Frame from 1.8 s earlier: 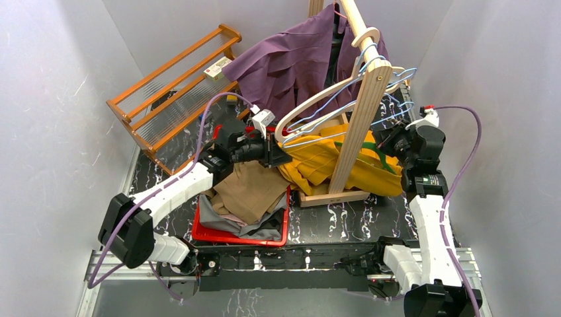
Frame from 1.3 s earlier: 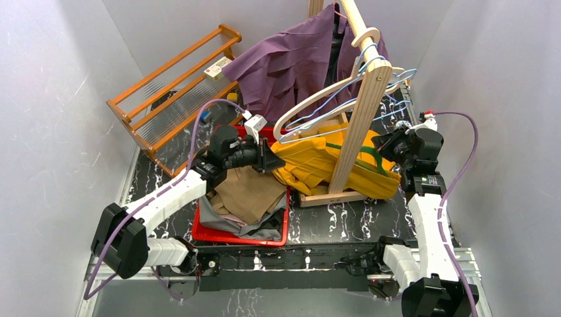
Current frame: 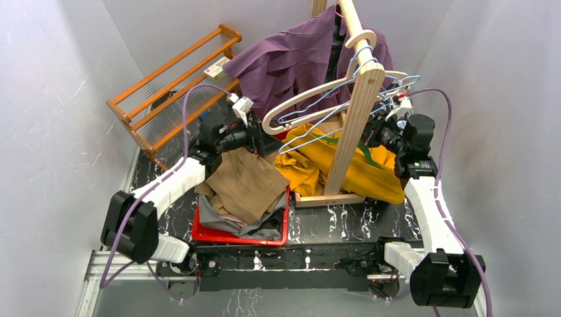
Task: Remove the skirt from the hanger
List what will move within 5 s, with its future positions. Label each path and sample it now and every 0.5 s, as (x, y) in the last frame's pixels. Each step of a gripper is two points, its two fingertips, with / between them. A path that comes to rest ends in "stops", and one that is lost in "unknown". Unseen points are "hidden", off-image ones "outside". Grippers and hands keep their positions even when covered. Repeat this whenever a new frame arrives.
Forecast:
yellow skirt: (340, 163) (340, 164) (340, 165) (339, 165) (337, 166) (334, 167) (330, 167) stops
green plastic hanger: (342, 145) (341, 147) (341, 148) (338, 148) (335, 148) (333, 149) (329, 150) stops
robot's left gripper: (273, 137)/(285, 145) (280, 130)/(293, 136) (286, 122)/(300, 126) (298, 131)/(298, 131) (312, 132)/(312, 132) (312, 133)/(312, 133) (288, 133)/(288, 133) (288, 125)/(288, 125) (278, 131)/(278, 131) (289, 121)/(289, 121) (282, 123)/(282, 123)
robot's right gripper: (351, 127)/(351, 127) (349, 120)/(349, 120) (342, 130)/(342, 130) (341, 130)/(341, 130) (337, 130)/(337, 130) (342, 133)/(342, 133) (347, 135)/(347, 135) (333, 140)/(333, 140) (343, 142)/(343, 142) (330, 143)/(330, 143) (341, 142)/(341, 142)

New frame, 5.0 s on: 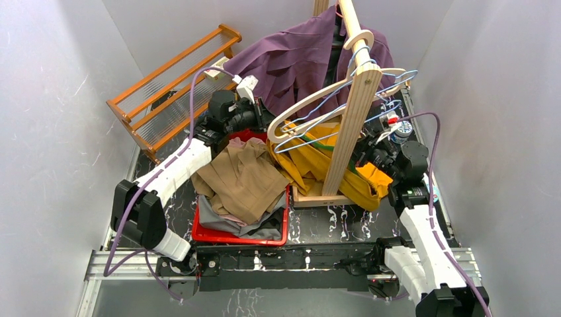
green plastic hanger: (328, 150) (333, 150) (337, 150) (338, 151) (341, 155) (344, 157) (340, 152) stops
robot's left gripper: (281, 121)/(281, 121) (258, 122)/(269, 124) (276, 133)/(286, 136) (281, 130)/(281, 130) (274, 133)/(274, 133) (278, 138)/(278, 138) (267, 125)/(281, 129) (293, 133)/(311, 136) (299, 127)/(311, 128) (311, 125)/(311, 125) (332, 138)/(332, 138)
robot's right gripper: (340, 141)/(340, 141) (350, 143)/(350, 143) (353, 138)/(353, 138) (353, 138)/(354, 138) (364, 145)/(364, 145) (363, 148)/(363, 148) (353, 138)/(353, 138) (351, 137)/(351, 137) (350, 137)/(350, 137) (350, 138)/(350, 138) (350, 130)/(350, 130)

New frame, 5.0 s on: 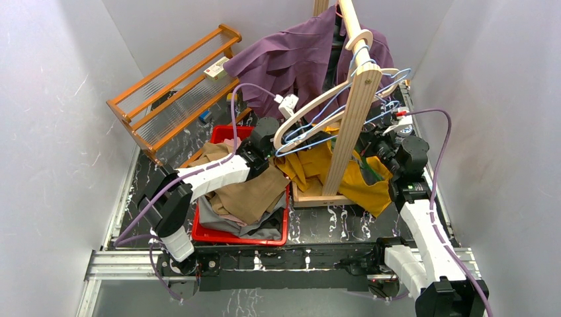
green plastic hanger: (341, 151) (338, 151) (338, 153) (339, 154) (339, 154) (339, 155) (339, 155) (339, 155) (340, 155) (341, 153) (348, 142)
robot's left gripper: (331, 137)/(331, 137) (333, 138)/(333, 138) (330, 143)/(330, 143) (290, 145)/(303, 147) (280, 130)/(292, 138) (301, 141)/(307, 152) (312, 152)/(313, 157) (309, 146)/(312, 151) (306, 144)/(306, 144) (306, 149)/(306, 149) (305, 150)/(305, 150)
robot's right gripper: (351, 131)/(351, 131) (339, 133)/(339, 133) (333, 137)/(333, 137) (338, 141)/(338, 141) (336, 144)/(336, 144) (336, 141)/(336, 141) (331, 143)/(331, 143) (336, 144)/(355, 145) (372, 150)/(396, 162) (378, 160)/(395, 176) (384, 164)/(385, 166)

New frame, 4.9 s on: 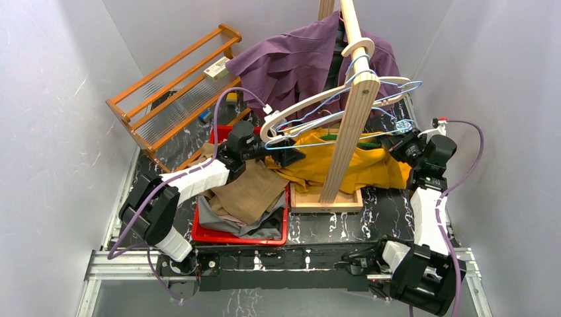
green plastic hanger: (349, 143) (345, 141) (344, 141) (344, 141) (346, 141) (347, 133) (347, 129) (349, 129) (349, 131) (355, 134) (379, 132)
robot's left gripper: (300, 146)/(305, 155) (305, 136)/(315, 152) (316, 135)/(322, 143) (323, 124)/(326, 128) (323, 124)/(323, 124) (315, 116)/(315, 116) (315, 115)/(315, 115) (315, 114)/(315, 114) (316, 115)/(316, 115) (315, 120)/(320, 124) (301, 135)/(315, 145)
robot's right gripper: (381, 136)/(381, 136) (372, 132)/(372, 132) (368, 134)/(368, 134) (367, 137)/(367, 137) (387, 139)/(388, 139) (397, 157)/(399, 160) (380, 150)/(396, 164) (371, 133)/(380, 146) (357, 135)/(363, 145) (382, 133)/(383, 135) (400, 130)/(400, 131)

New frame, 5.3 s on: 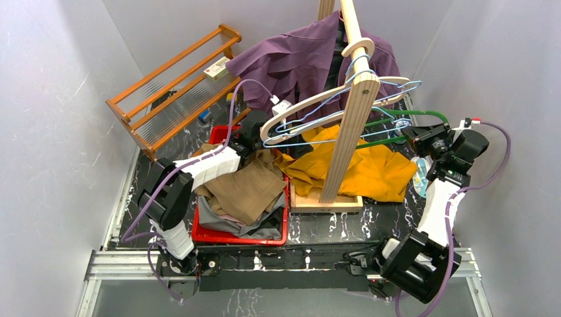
yellow skirt: (345, 167) (341, 165) (337, 163) (330, 161) (325, 162) (322, 162) (320, 162) (319, 162) (319, 162) (318, 162) (309, 161)
green plastic hanger: (391, 130) (391, 122) (388, 114) (399, 86) (407, 63) (400, 54) (405, 45) (421, 36) (418, 42) (403, 59) (349, 61)
robot's left gripper: (298, 138)/(312, 149) (299, 157)/(303, 160) (293, 144)/(293, 144) (277, 154)/(277, 154) (270, 153)/(270, 153) (266, 155)/(266, 155) (263, 155)/(263, 155) (262, 152)/(262, 152) stops
robot's right gripper: (403, 126)/(403, 128) (406, 122)/(407, 123) (416, 114)/(416, 115) (414, 100)/(415, 101) (419, 67)/(420, 68) (434, 44)/(435, 44) (432, 21)/(432, 21) (419, 28)/(419, 28) (448, 15)/(448, 15) (428, 38)/(428, 38) (422, 49)/(428, 48)

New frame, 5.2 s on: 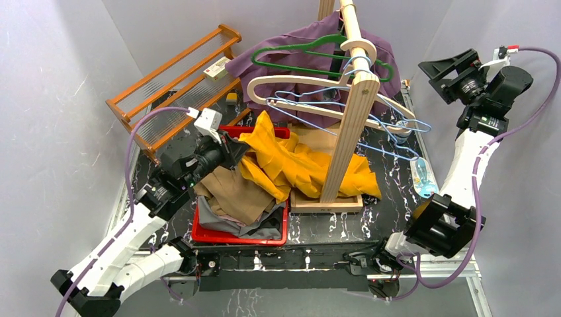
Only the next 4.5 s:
yellow skirt: (304, 161) (245, 143) (215, 124) (217, 140) (237, 172) (248, 187) stops
green plastic hanger: (322, 60) (344, 68) (324, 63) (338, 62) (331, 65) stops
robot's left gripper: (248, 142)/(248, 142) (203, 87)/(203, 87) (178, 46)/(178, 46) (180, 61)/(180, 61) (234, 118)/(234, 118) (241, 172)/(241, 172) (229, 187)/(250, 185) (217, 125)/(244, 136) (235, 30)/(261, 38) (258, 22)/(274, 34)
robot's right gripper: (422, 63)/(431, 79) (418, 81)/(431, 98) (410, 91)/(423, 105) (408, 92)/(422, 106) (409, 90)/(423, 104) (409, 89)/(424, 103) (414, 56)/(430, 68) (407, 52)/(422, 64) (402, 37)/(422, 47) (401, 37)/(425, 43)

